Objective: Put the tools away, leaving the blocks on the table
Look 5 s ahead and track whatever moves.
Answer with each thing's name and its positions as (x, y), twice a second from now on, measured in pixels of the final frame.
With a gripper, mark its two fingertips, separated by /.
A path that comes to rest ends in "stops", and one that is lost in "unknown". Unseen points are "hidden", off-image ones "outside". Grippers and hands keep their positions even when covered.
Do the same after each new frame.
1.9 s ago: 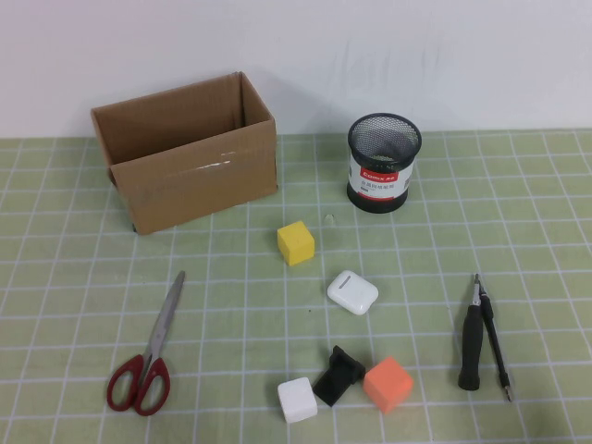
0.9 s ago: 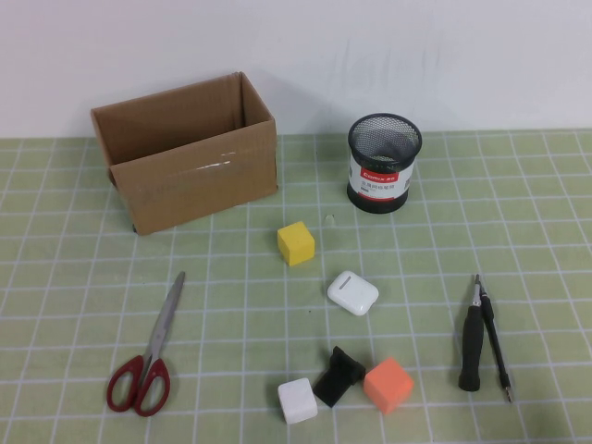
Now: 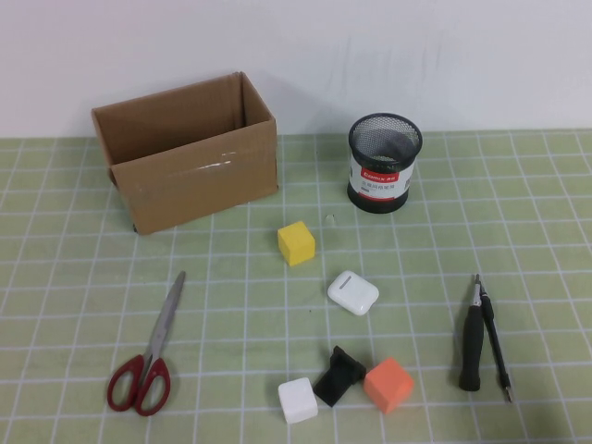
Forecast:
red-handled scissors: (151, 352) (151, 352) (151, 352) (151, 352) (151, 352) (149, 351) (147, 350) (149, 331) (151, 226) (155, 95) (165, 72)
robot's left gripper: outside outside (51, 323)/(51, 323) (85, 290)/(111, 289) (142, 323)/(168, 326) (154, 330)/(178, 332) (158, 335)/(164, 336) (166, 315)/(172, 316) (176, 236)/(182, 238) (161, 35)/(167, 41) (182, 65)/(188, 70)

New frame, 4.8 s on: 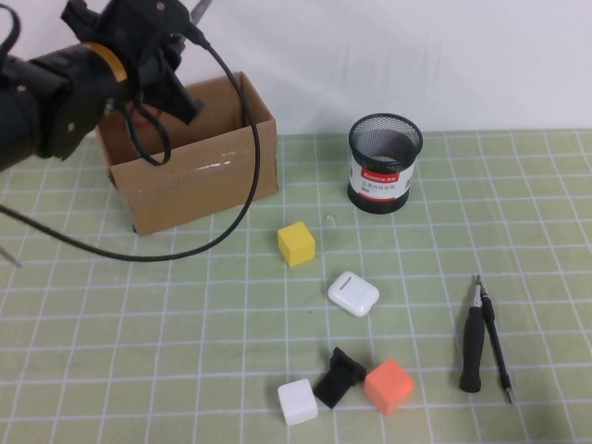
robot's left gripper: (179, 45)/(184, 50) (176, 59)/(189, 72) (86, 7)/(87, 7) (32, 186)/(32, 187) outside outside outside outside stops

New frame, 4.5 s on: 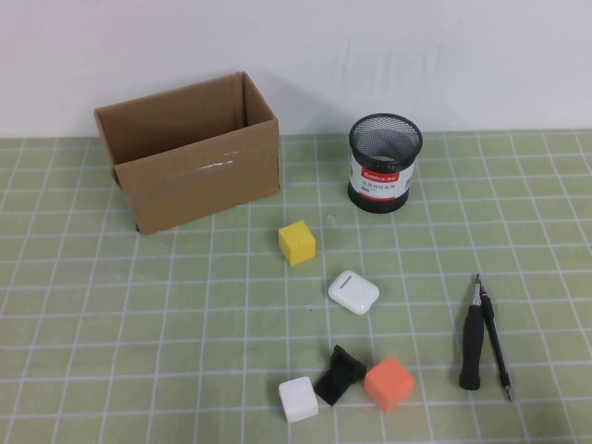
thick black screwdriver: (473, 339) (473, 339) (473, 339) (473, 339) (473, 339) (473, 339) (473, 339) (474, 338) (466, 293) (428, 123) (401, 98)
thin black screwdriver extension: (495, 341) (495, 341) (495, 341) (495, 341) (495, 341) (495, 341) (495, 341) (494, 340) (492, 335) (490, 327) (490, 327)
robot's right gripper: outside outside outside outside outside (494, 322)/(527, 327) (455, 319)/(485, 325) (458, 338)/(481, 341) (460, 316)/(475, 317) (407, 99)/(420, 97) (392, 84)/(405, 81)

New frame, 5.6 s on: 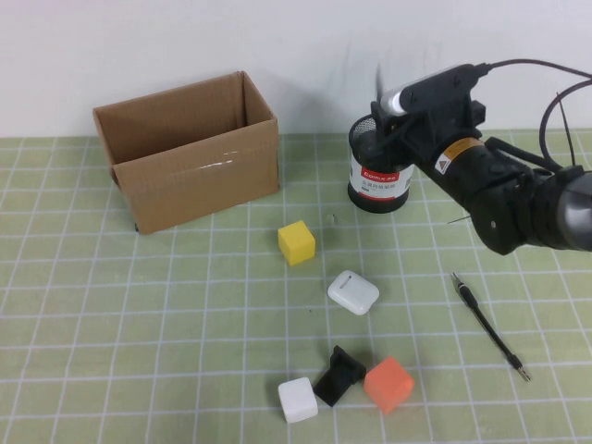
thick black screwdriver: (380, 134) (379, 146) stops
thin black screwdriver extension: (490, 327) (490, 327) (490, 327) (490, 327) (489, 322) (481, 298) (474, 274) (447, 221) (393, 124) (370, 140) (367, 150)
robot's right gripper: (378, 107)/(394, 101) (389, 72)/(406, 65) (428, 96)/(447, 90) (497, 166)/(516, 158) (489, 273)/(511, 264) (461, 285)/(482, 275) (464, 280)/(468, 278) (440, 82)/(444, 81) outside (369, 8)/(379, 3) outside

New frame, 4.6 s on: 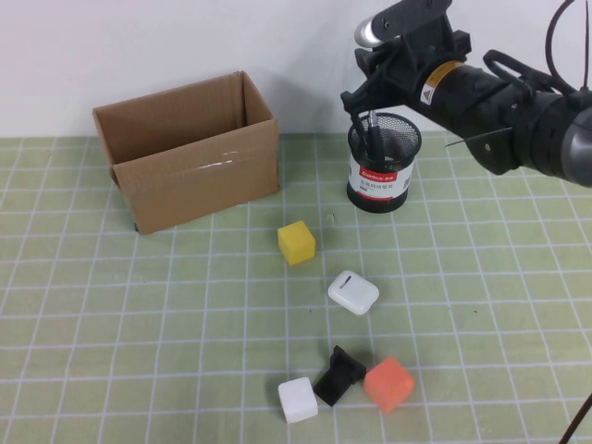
robot's right gripper: (370, 1)/outside outside outside (519, 73)/(519, 73) outside outside outside outside stops

